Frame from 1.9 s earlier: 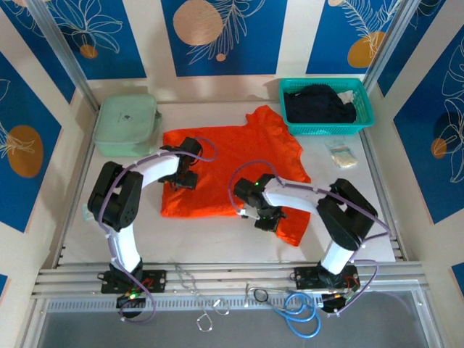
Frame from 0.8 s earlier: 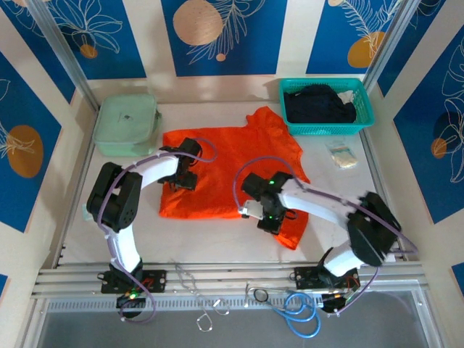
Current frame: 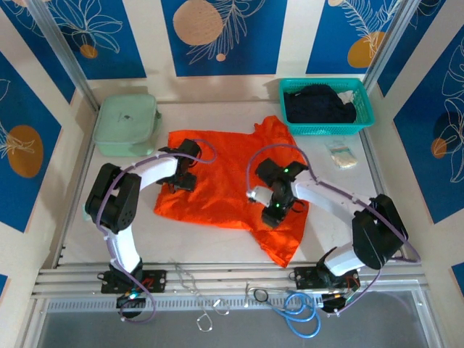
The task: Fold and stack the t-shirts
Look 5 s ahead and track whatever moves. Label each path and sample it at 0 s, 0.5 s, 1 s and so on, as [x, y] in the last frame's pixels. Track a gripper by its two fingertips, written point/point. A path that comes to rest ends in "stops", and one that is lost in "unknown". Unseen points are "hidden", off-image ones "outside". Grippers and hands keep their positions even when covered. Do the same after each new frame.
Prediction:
orange t-shirt: [239, 185] [245, 182] [250, 179] [253, 177] [253, 177] [252, 181] stops
robot's left gripper: [165, 182]/[185, 187] [163, 182]/[184, 187] [169, 183]/[191, 186] [160, 168]/[185, 169] [166, 207]/[183, 205] [179, 198]/[180, 198] [191, 175]/[198, 175] [206, 167]/[218, 164] [192, 170]/[200, 169] [194, 176]/[202, 175] [199, 175]/[201, 174]
robot's right gripper: [272, 223]/[276, 215] [294, 203]/[295, 203] [307, 188]/[307, 188] [294, 173]/[297, 171] [289, 196]/[289, 196] [289, 197]/[289, 197] [290, 195]/[290, 195] [278, 192]/[278, 192] [270, 194]/[270, 193] [267, 195]/[267, 195] [262, 199]/[262, 199]

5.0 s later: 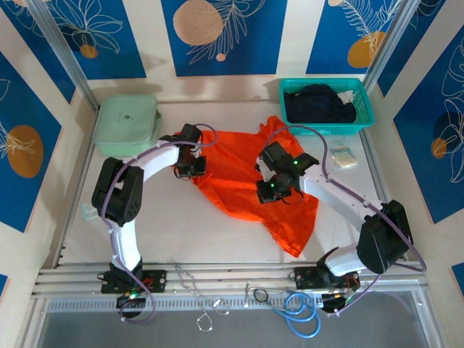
orange t-shirt: [254, 181] [254, 181] [251, 182] [249, 182] [249, 182] [249, 182] [249, 182] [248, 182] [248, 181] [248, 178] [244, 178]
robot's left gripper: [199, 175]/[201, 174] [193, 167]/[195, 166] [175, 193]/[178, 192] [160, 224]/[165, 222] [157, 217]/[169, 213] [160, 208]/[170, 205] [161, 208]/[169, 205] [161, 213]/[168, 211] [164, 211]/[164, 211] [166, 222]/[167, 222] [171, 230]/[171, 229]
robot's right gripper: [263, 199]/[263, 199] [250, 185]/[250, 185] [252, 177]/[252, 178] [252, 176]/[252, 176] [252, 176]/[252, 176] [252, 177]/[252, 177] [252, 176]/[252, 176] [252, 177]/[253, 177] [254, 176]/[254, 176] [255, 170]/[255, 170] [239, 172]/[239, 172]

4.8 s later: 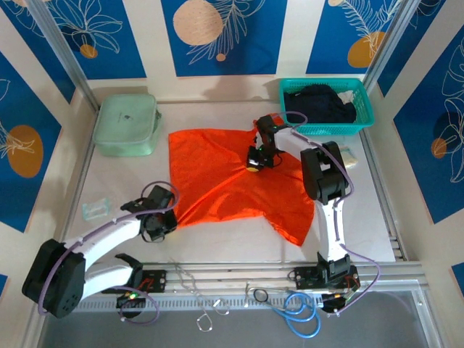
orange t-shirt: [245, 177] [243, 179] [241, 180] [241, 180] [243, 182] [242, 186] [241, 188] [241, 188] [237, 178] [233, 170] [234, 170]
robot's left gripper: [170, 228]/[171, 228] [170, 229]/[170, 229] [157, 214]/[168, 210] [174, 187]/[188, 184] [179, 193]/[192, 190] [173, 198]/[186, 196] [180, 173]/[193, 172] [185, 223]/[195, 223] [180, 210]/[191, 210] [185, 163]/[198, 164] [176, 162]/[187, 162]
robot's right gripper: [250, 170]/[250, 170] [209, 168]/[210, 168] [265, 177]/[265, 177] [298, 179]/[299, 179] [308, 181]/[308, 181] [303, 184]/[304, 184] [284, 177]/[284, 177] [287, 214]/[287, 214] [292, 192]/[293, 193] [285, 151]/[285, 151] [267, 148]/[267, 148]

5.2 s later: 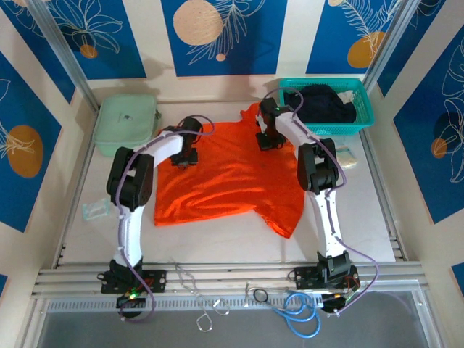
orange t-shirt: [235, 170] [250, 186] [249, 187] [249, 187] [249, 187] [248, 187] [248, 188] [247, 188] [246, 190] [243, 197] [240, 206]
robot's left gripper: [180, 164]/[190, 164] [191, 183]/[200, 183] [165, 152]/[176, 151] [161, 155]/[168, 153] [159, 158]/[168, 157] [163, 156]/[168, 155] [165, 159]/[165, 159] [162, 152]/[162, 151] [162, 153]/[162, 153] [161, 153]/[162, 153] [162, 157]/[162, 157]
robot's right gripper: [268, 149]/[268, 149] [279, 159]/[279, 159] [273, 154]/[273, 154] [277, 160]/[277, 160] [278, 165]/[278, 165] [277, 167]/[278, 166] [266, 148]/[273, 146] [255, 137]/[264, 133] [261, 138]/[261, 138] [260, 147]/[261, 147] [246, 182]/[253, 179]

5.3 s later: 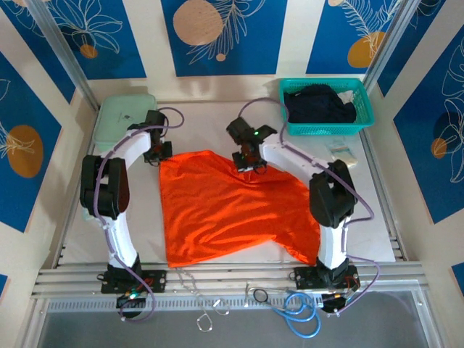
robot's left gripper: [162, 159]/[163, 159] [163, 163]/[163, 163] [163, 165]/[163, 164] [163, 167]/[164, 167] stops
robot's right gripper: [244, 168]/[252, 165] [249, 156]/[257, 156] [233, 163]/[242, 163] [233, 162]/[233, 162] [221, 177]/[222, 176] [224, 154]/[231, 150] [226, 150]/[232, 145] [217, 158]/[221, 152] [218, 151]/[224, 145] [225, 149]/[231, 143] [222, 155]/[228, 150]

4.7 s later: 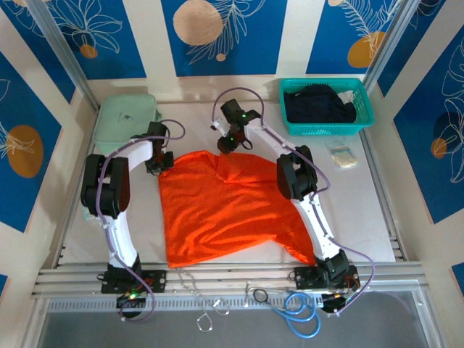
orange t-shirt: [239, 206] [239, 206] [239, 206] [238, 200] [228, 157] [244, 148] [231, 190] [227, 199] [232, 184] [235, 168] [236, 164]
robot's left gripper: [164, 169]/[165, 169] [164, 169]/[165, 169] [164, 169]/[165, 169] [165, 163]/[166, 163] [142, 110]/[143, 110] [104, 112]/[105, 112] [78, 128]/[79, 128] [107, 120]/[108, 120] [158, 132]/[158, 132] [171, 118]/[171, 118] [170, 125]/[170, 125]
robot's right gripper: [224, 150]/[230, 144] [222, 153]/[227, 148] [223, 151]/[225, 150] [233, 146]/[233, 146] [287, 94]/[287, 94] [363, 114]/[364, 114] [397, 128]/[397, 128] [336, 102]/[336, 102] [279, 92]/[279, 92] [266, 90]/[266, 89] [272, 100]/[272, 100]

